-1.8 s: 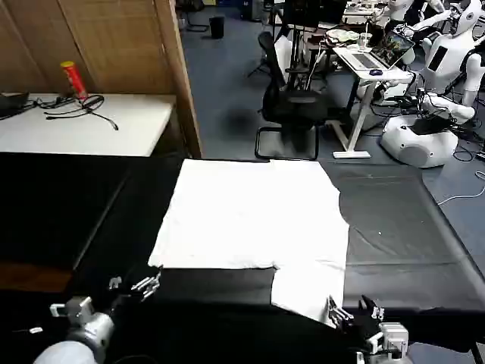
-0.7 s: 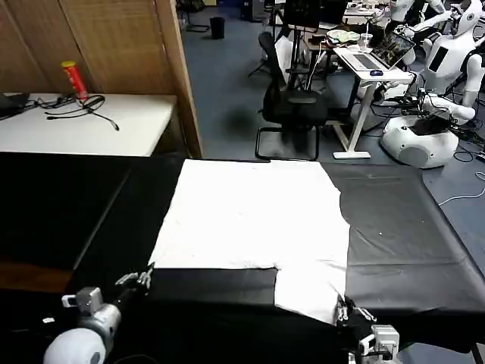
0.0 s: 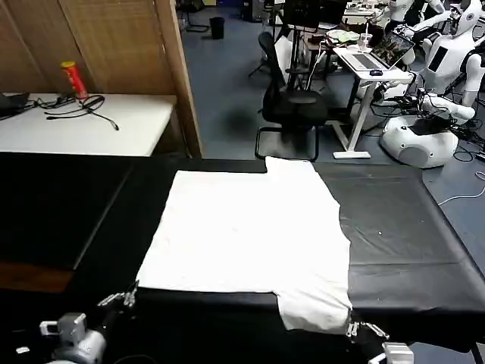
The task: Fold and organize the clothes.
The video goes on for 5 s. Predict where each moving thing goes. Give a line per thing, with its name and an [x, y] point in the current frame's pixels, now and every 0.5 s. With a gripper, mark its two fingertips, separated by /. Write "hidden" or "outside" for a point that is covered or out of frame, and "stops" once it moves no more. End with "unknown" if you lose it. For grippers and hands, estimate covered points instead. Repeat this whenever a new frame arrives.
white T-shirt: [255, 237] [255, 226] [251, 217] [249, 210] [249, 210] [249, 210] [249, 211] [251, 224] [249, 233] [247, 240] [247, 240]
robot's left gripper: [142, 280]/[142, 280] [145, 246]/[145, 246] [149, 226]/[149, 226] [149, 222]/[149, 222] [139, 227]/[164, 226] [143, 242]/[163, 241] [154, 244]/[154, 244] [148, 257]/[148, 257] [139, 283]/[142, 284] [111, 283]/[141, 287] [121, 209]/[147, 208]
robot's right gripper: [347, 295]/[347, 295] [342, 245]/[342, 245] [334, 216]/[334, 216] [329, 213]/[329, 213] [322, 222]/[346, 220] [325, 246]/[344, 243] [335, 251]/[336, 251] [343, 273]/[344, 273] [343, 286]/[345, 286] [331, 283]/[359, 275] [327, 202]/[352, 199]

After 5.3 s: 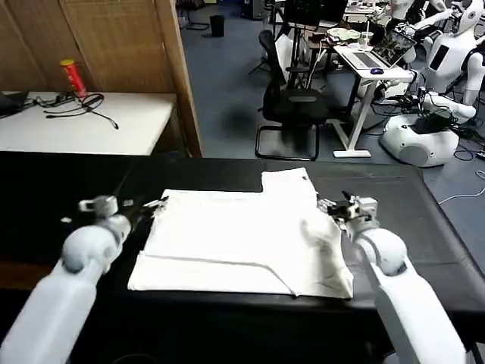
white T-shirt: [247, 240] [247, 240] [247, 240] [247, 239] [248, 239] [247, 238] [245, 241] [244, 245] [244, 250] [243, 255] [243, 256]
robot's left gripper: [148, 197]/[171, 196] [159, 185]/[179, 184] [159, 186]/[179, 185] [165, 192]/[174, 191] [171, 192]/[172, 192] [169, 189]/[170, 189] [162, 192]/[163, 192] [156, 208]/[156, 208] [151, 229]/[151, 229] [149, 242]/[150, 242] [137, 243]/[162, 248]
robot's right gripper: [315, 188]/[338, 185] [305, 178]/[326, 178] [300, 179]/[320, 178] [306, 181]/[311, 181] [308, 181]/[308, 181] [312, 172]/[312, 172] [322, 175]/[322, 175] [332, 198]/[332, 198] [327, 224]/[327, 224] [327, 237]/[327, 237] [317, 243]/[340, 235]

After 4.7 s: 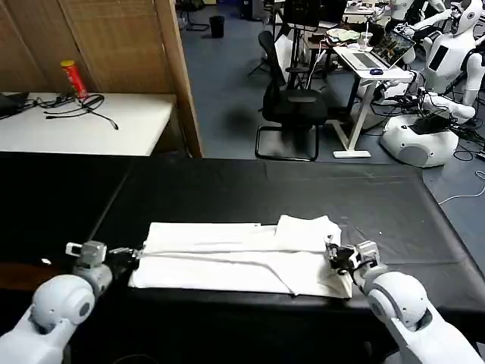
robot's left gripper: [149, 246]/[150, 246] [133, 242]/[159, 247] [136, 222]/[161, 223] [142, 225]/[164, 222] [153, 228]/[155, 227] [160, 225]/[160, 225] [158, 221]/[158, 221] [145, 219]/[167, 219] [139, 219]/[163, 219] [145, 240]/[168, 240] [155, 245]/[160, 245]
robot's right gripper: [327, 240]/[327, 240] [319, 239]/[343, 230] [327, 212]/[351, 208] [317, 212]/[335, 212] [323, 215]/[325, 215] [327, 210]/[328, 210] [333, 212]/[334, 212] [324, 211]/[347, 213] [336, 207]/[362, 208] stops

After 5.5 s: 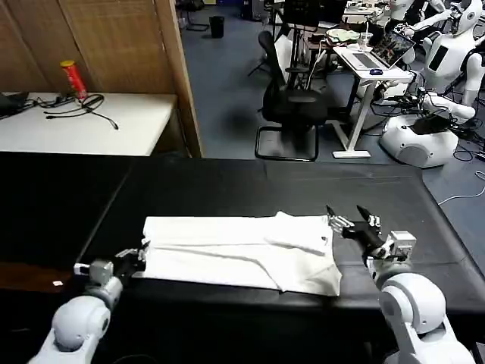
white T-shirt: [239, 252] [229, 250] [219, 249] [208, 247] [212, 248] stops
robot's left gripper: [156, 243]/[156, 243] [109, 222]/[109, 222] [108, 219]/[108, 219] [190, 222]/[190, 222] [230, 228]/[230, 228] [223, 227]/[248, 233] [238, 226]/[262, 231] [187, 215]/[212, 222] [171, 220]/[197, 225] [161, 226]/[185, 227] [164, 234]/[183, 229]
robot's right gripper: [330, 202]/[357, 201] [334, 203]/[360, 203] [336, 207]/[363, 208] [340, 215]/[367, 216] [337, 217]/[364, 219] [332, 219]/[359, 220] [309, 221]/[334, 218] [262, 227]/[284, 219] [257, 234]/[275, 227] [266, 226]/[289, 219] [273, 225]/[299, 218]

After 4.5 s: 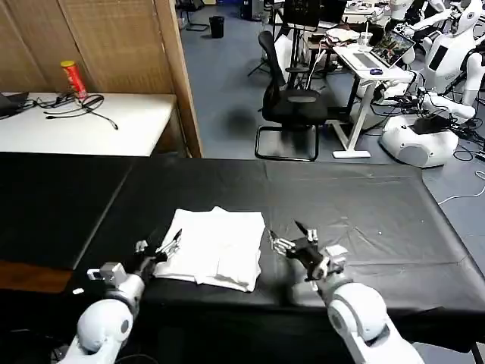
white T-shirt: [213, 249] [213, 249] [202, 246] [169, 237] [153, 219] [147, 214] [179, 246] [179, 246] [187, 246] [209, 247] [228, 248]
robot's left gripper: [161, 226]/[185, 227] [164, 234]/[183, 229] [171, 233]/[171, 233] [146, 217]/[146, 217] [89, 184]/[89, 184] [143, 198]/[143, 198] [205, 219]/[230, 227] [193, 215]/[220, 223] [183, 212]/[210, 220] [175, 213]/[202, 220] [164, 218]/[191, 222]
robot's right gripper: [266, 226]/[289, 219] [273, 225]/[299, 218] [273, 223]/[299, 216] [273, 224]/[300, 218] [273, 224]/[299, 218] [274, 229]/[300, 223] [262, 239]/[287, 234] [227, 251]/[250, 247] [227, 250]/[229, 250] [256, 246]/[256, 246] [282, 245]/[305, 238]

